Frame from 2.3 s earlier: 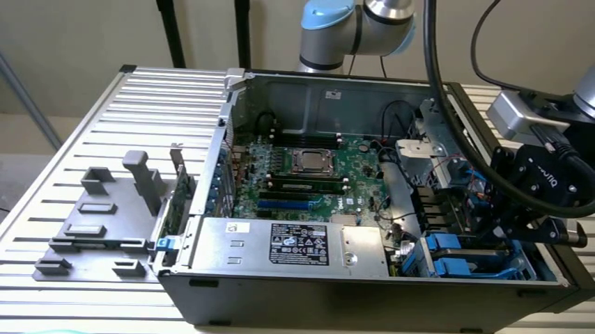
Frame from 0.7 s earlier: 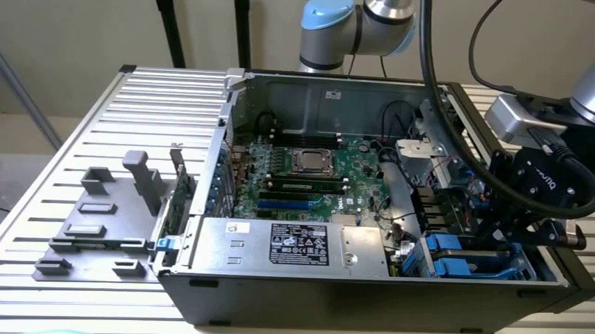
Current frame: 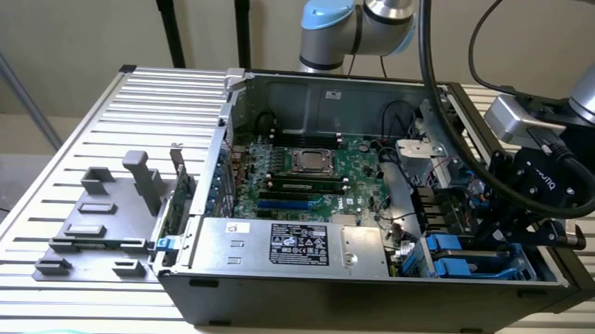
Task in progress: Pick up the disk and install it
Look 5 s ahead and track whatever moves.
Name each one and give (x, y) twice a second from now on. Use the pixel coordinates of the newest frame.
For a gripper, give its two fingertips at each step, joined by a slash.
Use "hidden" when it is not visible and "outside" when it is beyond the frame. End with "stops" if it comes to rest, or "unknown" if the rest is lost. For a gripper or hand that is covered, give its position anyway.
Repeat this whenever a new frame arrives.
black drive cable connector: (474, 235) (476, 234) (477, 231) (479, 226) (480, 222) (481, 217) (481, 214) stops
gripper: (484, 240)/(486, 244) (484, 236)/(489, 245) (491, 229)/(496, 239) (501, 219)/(507, 230) (510, 209)/(517, 220) (501, 209)/(507, 219) (494, 201)/(500, 211) (492, 201)/(498, 211) (490, 204)/(496, 215) (489, 206)/(495, 216) (486, 200)/(492, 210)

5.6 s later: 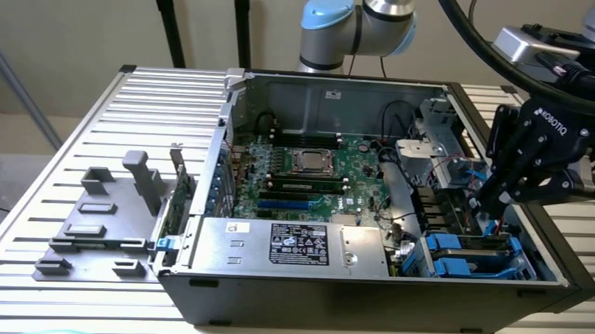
black drive cable connector: (478, 212) (478, 214) (478, 215) (478, 216) (477, 216) (475, 216) (473, 217) (472, 220) (470, 222) (469, 225) (469, 228)
gripper: (487, 201)/(493, 210) (487, 203)/(493, 213) (487, 206)/(493, 216) (488, 208)/(494, 218) (490, 212)/(493, 217) (484, 213)/(487, 217) (478, 214)/(480, 218) (475, 218)/(477, 223) (472, 222)/(474, 227) (471, 225)/(473, 229) (472, 228)/(474, 232)

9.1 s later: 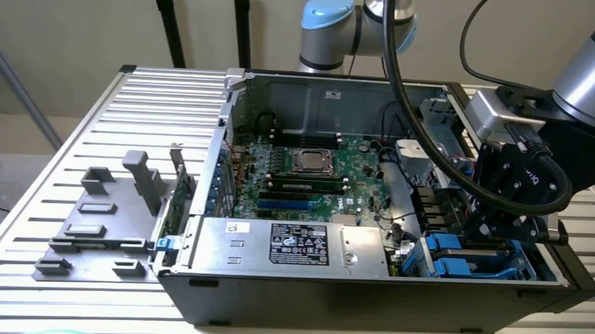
gripper: (472, 232)/(474, 236) (473, 232)/(474, 236) (473, 232)/(475, 236) (473, 233)/(475, 237) (472, 234)/(474, 239) (472, 236)/(474, 240) (472, 236)/(474, 240) (476, 228)/(481, 239) (471, 226)/(476, 236) (460, 223)/(465, 234) (456, 217)/(461, 228)

